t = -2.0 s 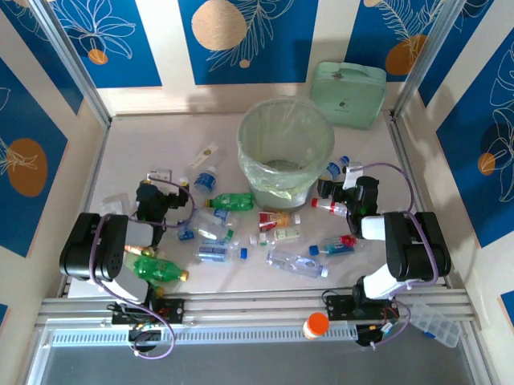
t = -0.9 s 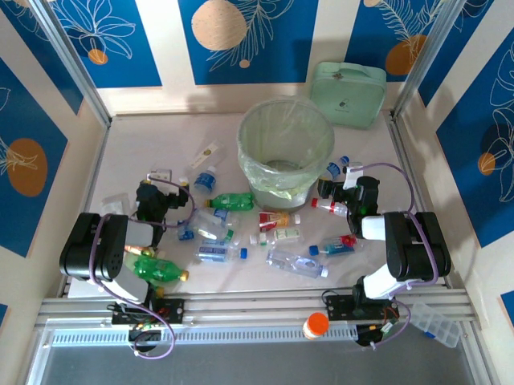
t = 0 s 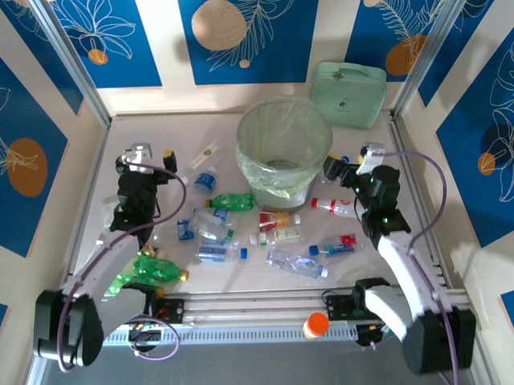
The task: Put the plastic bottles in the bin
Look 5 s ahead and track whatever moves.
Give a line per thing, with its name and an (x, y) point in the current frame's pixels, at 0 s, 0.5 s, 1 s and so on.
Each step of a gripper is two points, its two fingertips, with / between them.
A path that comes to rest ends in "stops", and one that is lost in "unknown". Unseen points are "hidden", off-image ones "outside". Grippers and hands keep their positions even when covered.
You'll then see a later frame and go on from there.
clear bottle with white cap and green band: (214, 230) (214, 230) (214, 230) (214, 230) (214, 230) (214, 230) (214, 228) (214, 223) (209, 208) (230, 177) (267, 159)
robot's left gripper: (133, 154)/(165, 151) (132, 166)/(165, 153) (137, 234)/(162, 211) (173, 217)/(200, 200) (192, 231)/(209, 205) (195, 235)/(209, 209) (198, 232)/(208, 212) (198, 228)/(206, 213) (192, 208)/(200, 193) (213, 164)/(222, 156) (256, 140)/(258, 136)
robot's right gripper: (332, 155)/(360, 158) (306, 212)/(332, 196) (308, 215)/(340, 212) (314, 226)/(347, 224) (321, 220)/(355, 221) (328, 218)/(361, 219) (331, 221)/(365, 222) (332, 221)/(365, 221) (326, 214)/(354, 204) (288, 194)/(310, 185) (278, 142)/(287, 149)

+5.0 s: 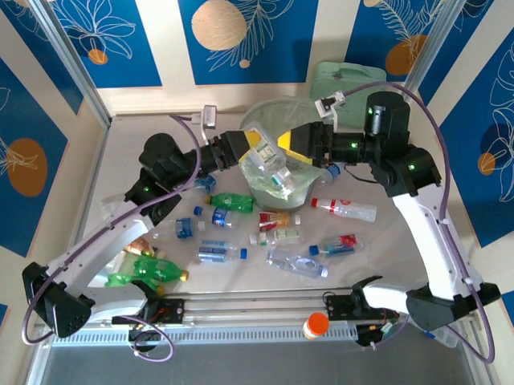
clear bottle with white cap and green band: (267, 159) (271, 153) (282, 132) (283, 124) (282, 146) (282, 161) (283, 167) stops
robot's left gripper: (256, 140)/(258, 136) (262, 132)/(261, 129) (242, 136)/(248, 130) (184, 166)/(207, 161) (163, 181)/(189, 177) (155, 189)/(183, 185) (154, 192)/(182, 186) (154, 200)/(181, 190) (171, 184)/(199, 180) (189, 185)/(211, 186) (192, 186)/(211, 189)
robot's right gripper: (279, 142)/(287, 149) (264, 151)/(267, 155) (277, 138)/(281, 143) (275, 124)/(289, 128) (274, 149)/(289, 151) (271, 156)/(291, 158) (275, 146)/(295, 149) (281, 147)/(299, 146) (306, 192)/(324, 189) (319, 203)/(339, 200) (323, 206)/(343, 202)

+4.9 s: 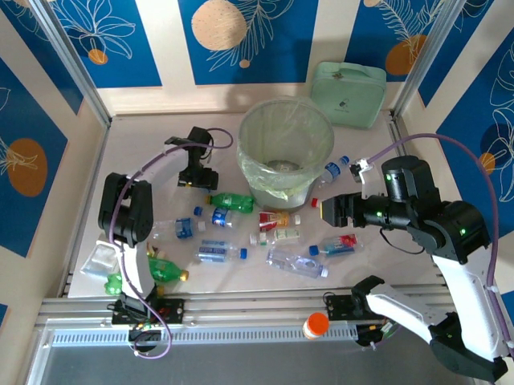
blue-label bottle with white cap: (203, 187) (202, 185) (202, 184) (202, 168) (211, 147) (243, 157) (253, 155) (268, 138) (280, 133) (283, 141) (279, 155)
robot's left gripper: (192, 186)/(211, 188) (193, 187)/(212, 190) (195, 188)/(212, 190) (190, 170)/(206, 172) (203, 151)/(219, 154) (240, 165)/(251, 171) (245, 164)/(255, 171) (240, 158)/(257, 168) (170, 147)/(201, 152) (150, 163)/(183, 164) (150, 172)/(183, 173)
robot's right gripper: (323, 206)/(343, 202) (321, 206)/(341, 202) (319, 203)/(340, 199) (325, 197)/(346, 194) (316, 176)/(336, 175) (271, 139)/(288, 140) (248, 132)/(259, 132) (261, 121)/(264, 122) (298, 92)/(304, 94) (276, 129)/(282, 129) (269, 147)/(281, 148)

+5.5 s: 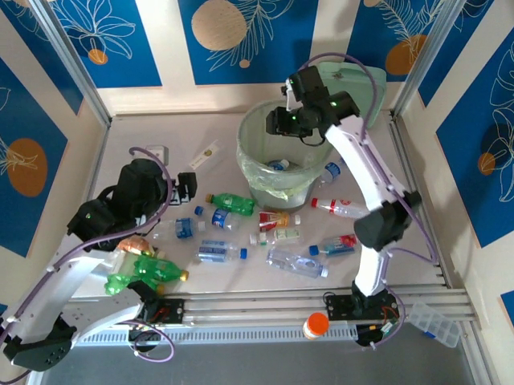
blue-label bottle with white cap: (177, 229) (177, 229) (177, 229) (177, 227) (177, 224) (172, 207) (202, 155) (248, 139) (257, 142) (264, 145) (285, 131)
robot's left gripper: (158, 176)/(189, 176) (160, 198)/(185, 184) (158, 243)/(168, 217) (166, 241)/(170, 216) (170, 235)/(175, 218) (163, 215)/(169, 199) (195, 149)/(205, 140) (253, 124)/(256, 123) (264, 124)/(263, 123) (276, 130)/(274, 130) (232, 116)/(247, 116)
robot's right gripper: (271, 128)/(285, 129) (289, 166)/(303, 164) (315, 188)/(328, 185) (325, 195)/(339, 191) (327, 193)/(341, 190) (329, 190)/(343, 186) (309, 180)/(323, 175) (280, 158)/(295, 153) (256, 150)/(264, 149) (255, 154)/(260, 153) (277, 134)/(285, 136)

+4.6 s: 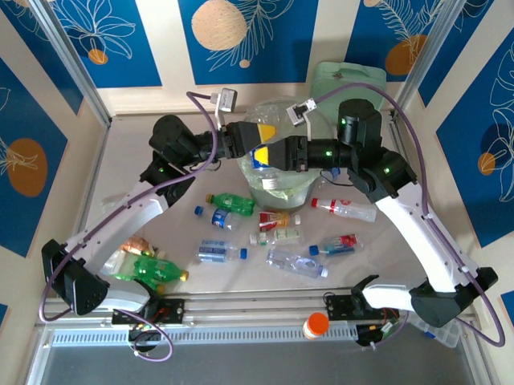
blue-label bottle with white cap: (265, 145) (288, 130) (296, 134) (293, 151) (288, 162) (281, 163) stops
robot's left gripper: (276, 131)/(275, 131) (210, 116)/(229, 116) (169, 159)/(196, 156) (164, 170)/(191, 168) (162, 172)/(189, 171) (164, 178)/(191, 173) (150, 210)/(172, 193) (186, 244)/(204, 224) (195, 260)/(210, 233) (203, 261)/(216, 238) (207, 256)/(216, 241)
robot's right gripper: (257, 154)/(262, 154) (281, 125)/(291, 130) (286, 144)/(303, 145) (286, 161)/(302, 160) (286, 163)/(308, 162) (275, 137)/(299, 137) (300, 179)/(321, 175) (311, 200)/(331, 195) (315, 206)/(334, 199) (319, 210)/(338, 203) (319, 210)/(338, 203)

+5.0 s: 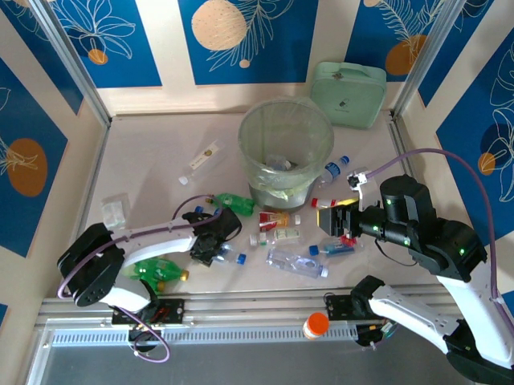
pale-blue-label bottle with blue cap: (219, 252) (214, 246) (211, 221) (230, 193) (247, 166) (255, 149) (255, 149) (282, 136) (279, 141) (277, 147) (276, 155)
robot's left gripper: (207, 256)/(216, 241) (203, 248)/(211, 235) (200, 217)/(209, 207) (226, 187)/(232, 183) (244, 149)/(245, 147) (253, 139)/(252, 136) (255, 140)/(252, 133) (213, 148)/(221, 138) (179, 169)/(201, 158) (163, 184)/(189, 171) (160, 185)/(186, 174)
robot's right gripper: (319, 210)/(338, 203) (319, 210)/(338, 203) (305, 206)/(324, 199) (262, 195)/(285, 187) (257, 163)/(270, 168) (251, 157)/(257, 164) (252, 157)/(257, 162) (276, 144)/(286, 148) (282, 141)/(296, 144) (268, 157)/(283, 158) (264, 176)/(279, 176)

